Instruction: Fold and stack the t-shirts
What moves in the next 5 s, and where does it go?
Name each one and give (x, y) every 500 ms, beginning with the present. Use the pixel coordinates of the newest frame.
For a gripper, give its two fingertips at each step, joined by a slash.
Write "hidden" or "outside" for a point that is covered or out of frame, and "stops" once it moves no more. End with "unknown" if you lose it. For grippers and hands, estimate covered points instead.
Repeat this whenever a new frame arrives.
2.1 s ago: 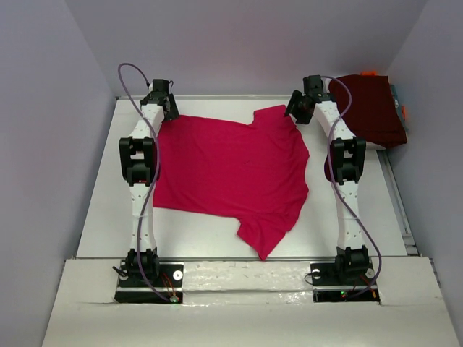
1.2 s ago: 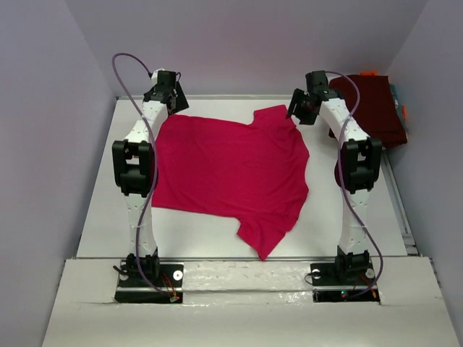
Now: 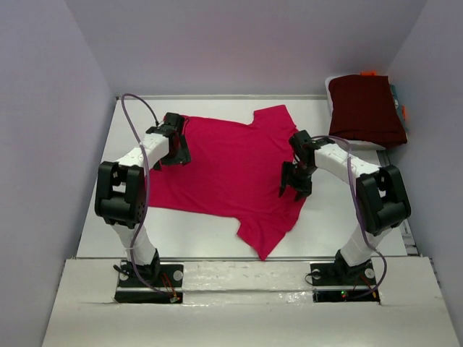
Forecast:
crimson t-shirt: (234, 171) (234, 171) (234, 174) (232, 180) (232, 181) (232, 181) (233, 182) (235, 185) (236, 190) stops
robot's left gripper: (162, 169)/(182, 164) (166, 174)/(186, 170) (169, 185)/(189, 179) (169, 200)/(189, 193) (169, 199)/(189, 193) (170, 194)/(190, 187) (170, 194)/(190, 188) (170, 198)/(190, 191) (170, 207)/(191, 200) (170, 177)/(190, 170) (168, 136)/(186, 128)
robot's right gripper: (279, 196)/(294, 200) (275, 196)/(289, 200) (278, 205)/(291, 209) (283, 219)/(297, 223) (287, 224)/(301, 228) (288, 223)/(296, 225) (295, 225)/(295, 225) (302, 231)/(302, 231) (307, 241)/(307, 241) (292, 211)/(311, 218) (273, 126)/(287, 133)

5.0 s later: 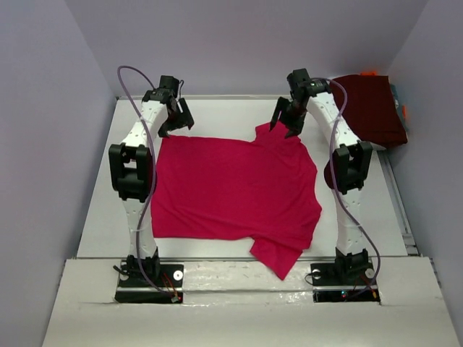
crimson t-shirt: (237, 193) (237, 193) (237, 193) (237, 193) (237, 193) (237, 193) (237, 193) (237, 193) (237, 186) (236, 178) (234, 174)
robot's left gripper: (169, 136)/(188, 128) (152, 140)/(170, 132) (156, 140)/(173, 132) (158, 144)/(175, 136) (159, 147)/(176, 138) (160, 146)/(173, 139) (164, 143)/(170, 140) (166, 141)/(166, 141) (167, 136)/(167, 136) (169, 119)/(169, 119) (168, 115)/(168, 115)
robot's right gripper: (272, 130)/(286, 137) (285, 125)/(297, 132) (282, 121)/(294, 127) (283, 119)/(293, 126) (281, 118)/(292, 124) (282, 122)/(286, 124) (282, 123)/(285, 125) (283, 125)/(283, 125) (286, 119)/(286, 119) (288, 108)/(288, 108) (293, 109)/(293, 109)

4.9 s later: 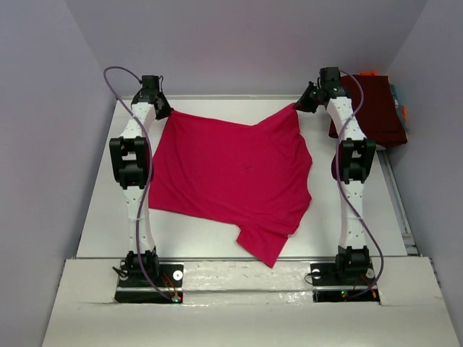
crimson t-shirt: (234, 174) (233, 176) (232, 180) (231, 186) (231, 189) stops
robot's left gripper: (168, 115)/(168, 115) (165, 119)/(165, 119) (162, 124)/(162, 124) (161, 138)/(161, 138) (159, 144)/(159, 144) (158, 146)/(158, 146) (154, 151)/(165, 145) (152, 152)/(167, 144) (153, 149)/(167, 141) (153, 145)/(168, 138) (153, 145)/(168, 138)
robot's right gripper: (293, 107)/(293, 107) (288, 112)/(288, 112) (284, 130)/(284, 130) (289, 147)/(289, 147) (292, 160)/(292, 160) (294, 168)/(294, 168) (292, 172)/(293, 173) (287, 178)/(292, 180) (289, 174)/(295, 175) (289, 168)/(294, 170) (288, 177)/(294, 179)

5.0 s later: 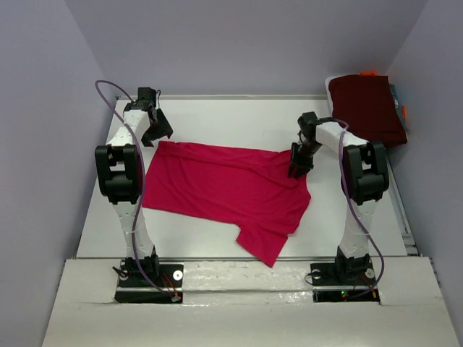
robot's right gripper: (288, 177)/(294, 178) (290, 182)/(290, 182) (287, 183)/(288, 183) (287, 183)/(292, 184) (284, 181)/(290, 182) (279, 185)/(279, 185) (273, 194)/(273, 194) (278, 203)/(279, 204) (270, 190)/(279, 192) (276, 185)/(276, 185) (286, 165)/(286, 165)

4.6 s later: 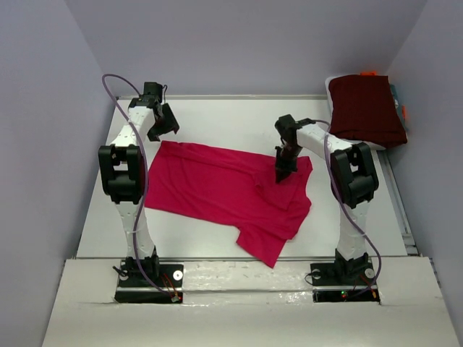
robot's left gripper: (160, 140)/(174, 133) (161, 141)/(175, 134) (167, 145)/(180, 140) (167, 148)/(174, 145) (168, 150)/(170, 149) (169, 152)/(169, 152) (169, 152)/(169, 152) (169, 169)/(169, 169) (160, 171)/(177, 164) (155, 153)/(172, 147) (161, 158)/(177, 152)
robot's right gripper: (277, 182)/(277, 182) (288, 165)/(288, 166) (291, 170)/(291, 170) stops

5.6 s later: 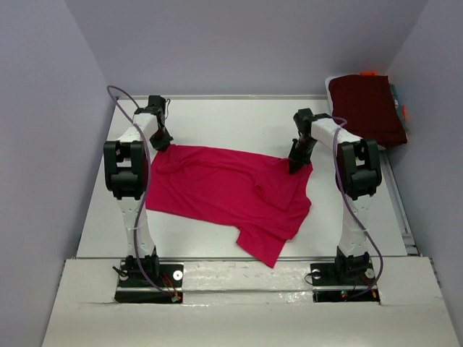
crimson t-shirt: (232, 192) (232, 192) (232, 192) (231, 191) (228, 189) (227, 185) (229, 175) (230, 170) stops
robot's left gripper: (164, 151)/(164, 151) (163, 152)/(163, 152) (159, 152)/(163, 150) (158, 150)/(162, 149) (152, 147)/(156, 145) (151, 146)/(154, 144) (149, 146)/(153, 144) (149, 146)/(153, 143) (143, 128)/(156, 119) (156, 136)/(170, 129) (160, 143)/(174, 136)
robot's right gripper: (291, 173)/(291, 173) (291, 173)/(291, 173) (291, 173)/(291, 173) (291, 173)/(291, 173) (291, 173)/(291, 173) (285, 163)/(285, 163) (284, 144)/(284, 145) (296, 136)/(297, 136) (296, 133)/(297, 134) (286, 141)/(288, 141) (283, 166)/(284, 166)

